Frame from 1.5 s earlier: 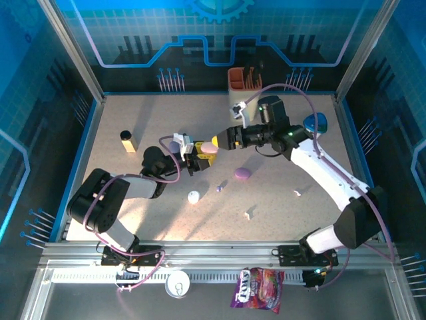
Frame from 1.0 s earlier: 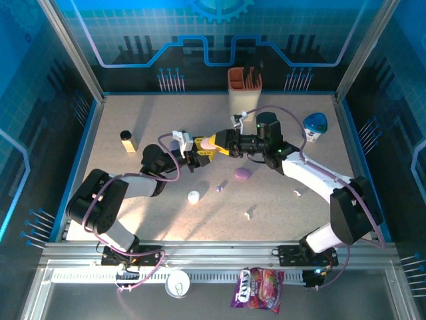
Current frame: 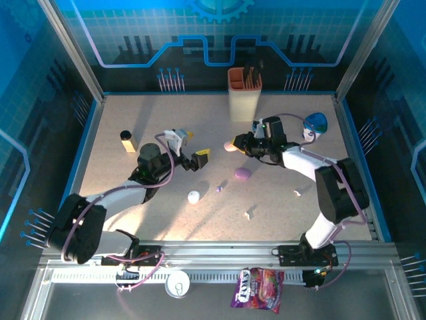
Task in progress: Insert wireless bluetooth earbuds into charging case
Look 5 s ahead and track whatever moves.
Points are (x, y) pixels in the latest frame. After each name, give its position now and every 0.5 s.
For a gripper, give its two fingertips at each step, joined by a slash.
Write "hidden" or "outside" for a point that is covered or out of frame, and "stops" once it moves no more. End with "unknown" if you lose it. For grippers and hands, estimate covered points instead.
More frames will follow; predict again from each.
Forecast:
lavender earbud charging case: hidden hidden hidden (174, 147) (174, 147) hidden (198, 158) (214, 157) (218, 154) (220, 150) (222, 146)
robot's left gripper: (193, 134)/(209, 149) (178, 137)/(199, 146) (169, 142)/(190, 142) (168, 146)/(180, 144) (170, 147)/(178, 145) (185, 144)/(192, 145) (200, 153)/(204, 156) (215, 157)/(216, 163) (217, 153)/(219, 159) (214, 146)/(219, 162) (208, 133)/(219, 154)
robot's right gripper: (234, 142)/(237, 145) (233, 147)/(236, 150) (236, 140)/(249, 145) (238, 144)/(251, 148) (236, 141)/(249, 145) (231, 141)/(244, 144) (225, 142)/(237, 146) (215, 143)/(224, 149) (213, 151)/(220, 156) (215, 154)/(218, 155) (225, 145)/(226, 148)

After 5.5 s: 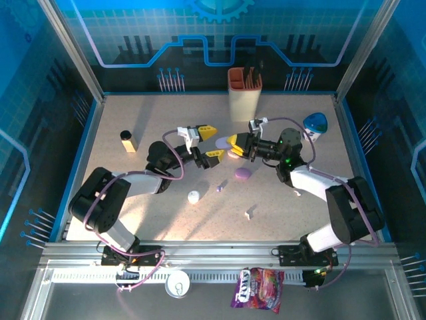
lavender earbud charging case: (224, 143) (225, 140) (225, 139) (225, 139) (225, 140) (225, 140) (225, 143) (224, 147) (224, 151) stops
robot's left gripper: (217, 130)/(225, 149) (226, 136)/(230, 149) (227, 137)/(231, 148) (228, 136)/(232, 147) (229, 137)/(232, 146) (229, 137)/(232, 147) (230, 138)/(232, 146) (228, 146)/(230, 154) (228, 149)/(229, 158) stops
robot's right gripper: (228, 139)/(228, 141) (230, 136)/(229, 138) (230, 135)/(229, 138) (230, 134)/(229, 137) (230, 135)/(229, 138) (230, 135)/(229, 138) (230, 133)/(229, 141) (239, 129)/(245, 134) (225, 159)/(236, 142) (227, 153)/(240, 137) (231, 143)/(245, 129)

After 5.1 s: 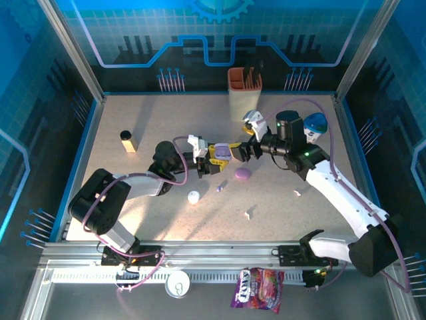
lavender earbud charging case: (223, 152) (223, 153) (223, 153) (224, 151) (224, 149) (224, 147) (225, 147) (225, 146) (225, 146) (220, 142) (211, 135)
robot's left gripper: (227, 152)/(228, 161) (228, 156)/(228, 164) (228, 156)/(228, 164) (228, 152)/(228, 163) (228, 148)/(229, 162) (228, 150)/(228, 158) (228, 148)/(229, 158) (228, 147)/(229, 158) (228, 146)/(229, 156) (228, 147)/(229, 155) (220, 140)/(221, 148)
robot's right gripper: (231, 143)/(244, 129) (228, 146)/(234, 135) (227, 144)/(227, 144) (229, 140)/(229, 140) (229, 138)/(229, 138) (228, 138)/(229, 138) (229, 138)/(229, 138) (230, 137)/(230, 136) (230, 137)/(230, 137) (229, 139)/(232, 134) (235, 139)/(248, 125)

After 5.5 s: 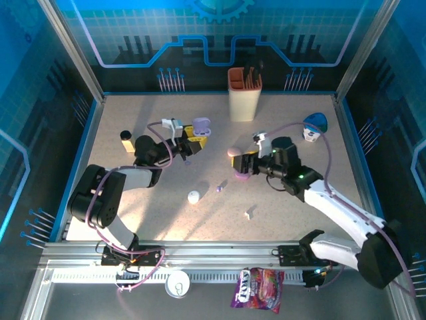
lavender earbud charging case: (202, 127) (193, 121) (192, 121) (192, 121) (192, 121) (192, 121) (192, 121) (192, 122) stops
robot's left gripper: (203, 129)/(206, 136) (195, 123)/(198, 129) (193, 122)/(197, 129) (193, 122)/(197, 129) (193, 122)/(197, 129) (193, 122)/(197, 129) (194, 123)/(197, 129) (194, 124)/(197, 130) (194, 124)/(197, 130) (194, 124)/(197, 130) (197, 126)/(200, 132)
robot's right gripper: (234, 157)/(246, 155) (212, 178)/(225, 176) (207, 184)/(220, 182) (209, 187)/(221, 185) (209, 192)/(222, 190) (210, 187)/(222, 186) (208, 187)/(218, 187) (212, 190)/(218, 190) (214, 191)/(217, 191) (218, 186)/(220, 186) (243, 180)/(246, 180)

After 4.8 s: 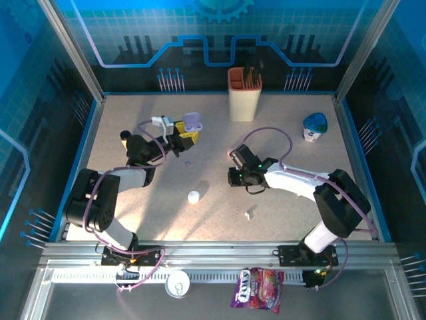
lavender earbud charging case: (193, 123) (201, 130) (211, 140) (217, 147) (219, 151) (219, 152) (218, 151) (211, 142) (200, 132) (195, 129) (189, 126)
small purple earbud: hidden hidden hidden hidden (223, 156) (220, 157) (217, 156) (210, 148) (200, 137) (194, 135) (189, 132)
robot's left gripper: (194, 124)/(198, 131) (203, 131)/(206, 138) (213, 142)/(215, 148) (219, 151)/(221, 158) (221, 154)/(222, 161) (221, 154)/(222, 161) (221, 153)/(222, 160) (214, 144)/(216, 151) (196, 130)/(200, 137) (189, 126)/(194, 132) (190, 126)/(195, 133)
robot's right gripper: (233, 177)/(236, 177) (251, 178)/(254, 178) (252, 172)/(255, 173) (238, 156)/(240, 155) (225, 154)/(227, 153) (226, 152)/(228, 152) (224, 152)/(233, 149) (235, 145)/(246, 145) (209, 151)/(219, 152) (187, 152)/(194, 153) (186, 158)/(189, 159)

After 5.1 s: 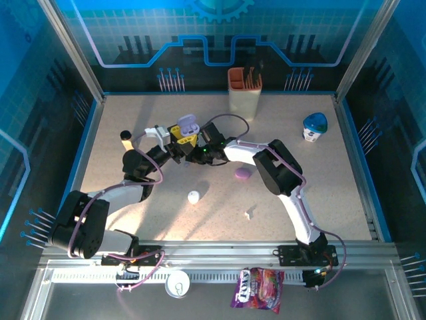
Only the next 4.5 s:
lavender earbud charging case: (188, 125) (189, 125) (190, 126) (191, 128) (192, 128) (192, 128) (190, 128) (184, 125) (179, 122) (175, 121)
small purple earbud: (188, 132) (188, 132) (189, 133) (190, 134) (191, 135) (191, 135) (189, 134) (184, 131) (178, 128) (175, 127)
small purple earbud: (188, 163) (188, 163) (204, 174) (220, 184) hidden (235, 191) (235, 191) hidden hidden hidden
robot's left gripper: (190, 126)/(195, 133) (190, 126)/(195, 133) (191, 127)/(196, 133) (193, 129)/(198, 135) (193, 129)/(198, 136) (194, 130)/(199, 136) (194, 130)/(199, 137) (195, 131)/(199, 137) (185, 126)/(190, 132) (176, 123)/(182, 127)
robot's right gripper: (186, 158)/(189, 159) (189, 160)/(189, 160) (202, 166)/(202, 166) (236, 185)/(236, 185) (237, 182)/(244, 184) (229, 179)/(238, 180) (229, 183)/(237, 184) (229, 188)/(238, 189) (227, 187)/(238, 184) (228, 192)/(233, 187)

